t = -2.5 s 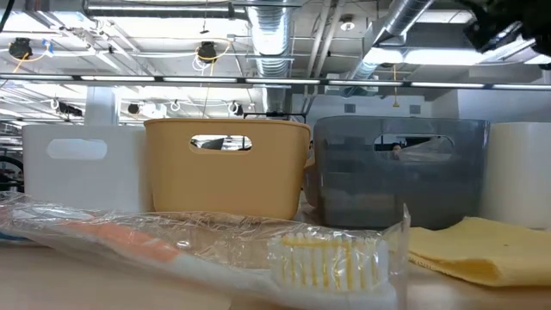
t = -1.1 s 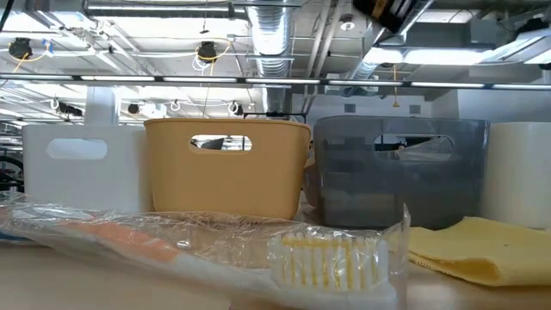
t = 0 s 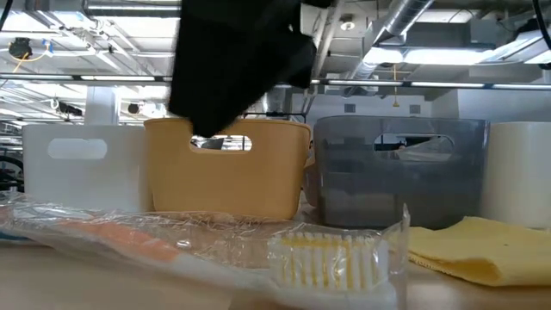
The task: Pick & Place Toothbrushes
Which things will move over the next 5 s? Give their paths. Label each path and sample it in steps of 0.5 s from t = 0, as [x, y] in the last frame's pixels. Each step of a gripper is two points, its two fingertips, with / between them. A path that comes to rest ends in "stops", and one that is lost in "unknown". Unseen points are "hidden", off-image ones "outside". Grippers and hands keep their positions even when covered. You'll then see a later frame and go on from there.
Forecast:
wrapped orange and white toothbrush: [194, 255] [194, 255] [204, 261] [211, 264] [209, 263] [196, 263] [165, 252] [155, 236] hidden hidden hidden
robot's right gripper: [192, 130]/[209, 145] [169, 185]/[195, 193] [163, 254]/[203, 247] [129, 144]/[185, 166] [141, 288]/[200, 267] [129, 308]/[161, 299] [144, 277]/[145, 277] [168, 229]/[168, 229] [164, 69]/[164, 69] outside outside

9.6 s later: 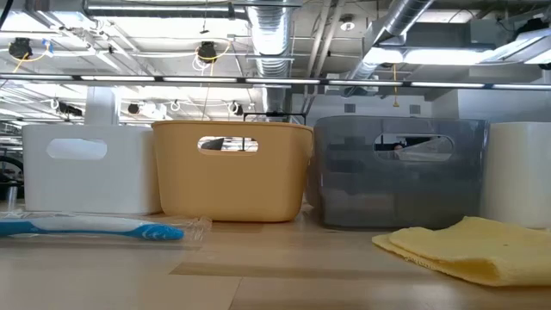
wrapped orange and white toothbrush: hidden hidden hidden hidden hidden hidden [194, 16] [180, 44] [167, 72] [154, 89] [141, 102]
robot's left gripper: outside outside outside outside outside outside outside outside [207, 67]/[209, 65] [180, 84]/[183, 82] [163, 119]/[164, 118]

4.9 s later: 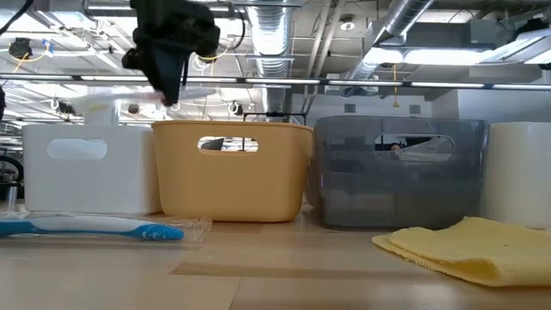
wrapped orange and white toothbrush: [144, 96] [131, 119] [130, 119] [100, 145] [93, 148] hidden hidden hidden hidden hidden hidden
white plastic bin: [95, 170] [95, 170] [95, 170] [84, 169] [77, 169] [75, 169] [75, 169] [75, 169] [75, 169] [91, 169] [91, 169]
robot's left gripper: [168, 108]/[170, 107] [156, 125]/[157, 125] [155, 124]/[156, 124] [129, 147]/[130, 147] [126, 154]/[128, 154] [130, 142]/[133, 140] [97, 91]/[97, 91] [13, 132]/[13, 132] [13, 139]/[13, 139] [28, 137]/[28, 137] outside

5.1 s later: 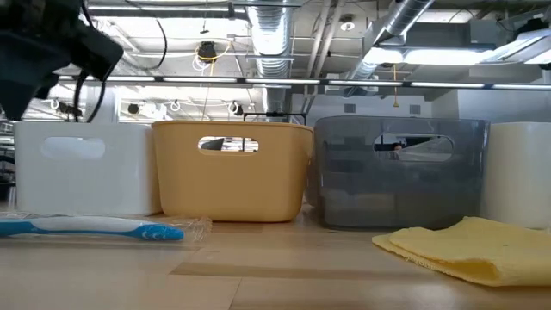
robot's left gripper: [20, 116]/[20, 116] [148, 31]/[148, 31] [205, 52]/[205, 52] [216, 57]/[216, 57] [225, 45]/[225, 44] [236, 53]/[236, 52] [239, 46]/[239, 46] [238, 45]/[238, 45] [233, 56]/[233, 56] [227, 49]/[227, 49] [226, 47]/[226, 47]
robot's right gripper: outside [327, 22]/[329, 30] [323, 64]/[324, 72] [323, 66]/[325, 73] [324, 66]/[325, 73] [323, 65]/[325, 72] [323, 65]/[325, 72] [323, 65]/[325, 72] [316, 49]/[319, 61] [328, 39]/[328, 49] [316, 110]/[314, 109]

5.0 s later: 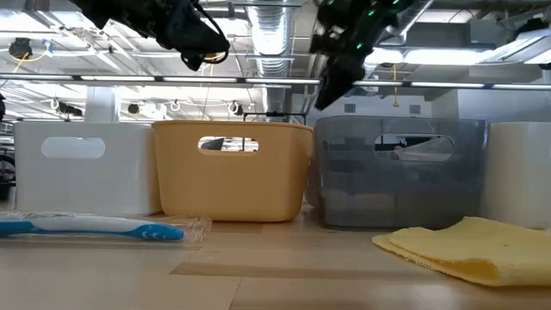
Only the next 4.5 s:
robot's left gripper: [226, 47]/[226, 47] [222, 60]/[222, 60] stops
robot's right gripper: [316, 110]/[314, 109] [301, 163]/[297, 160] [299, 177]/[295, 175] [299, 184]/[294, 183] [302, 185]/[297, 184] [318, 194]/[313, 193] [323, 200]/[318, 199] [315, 194]/[311, 193] stops

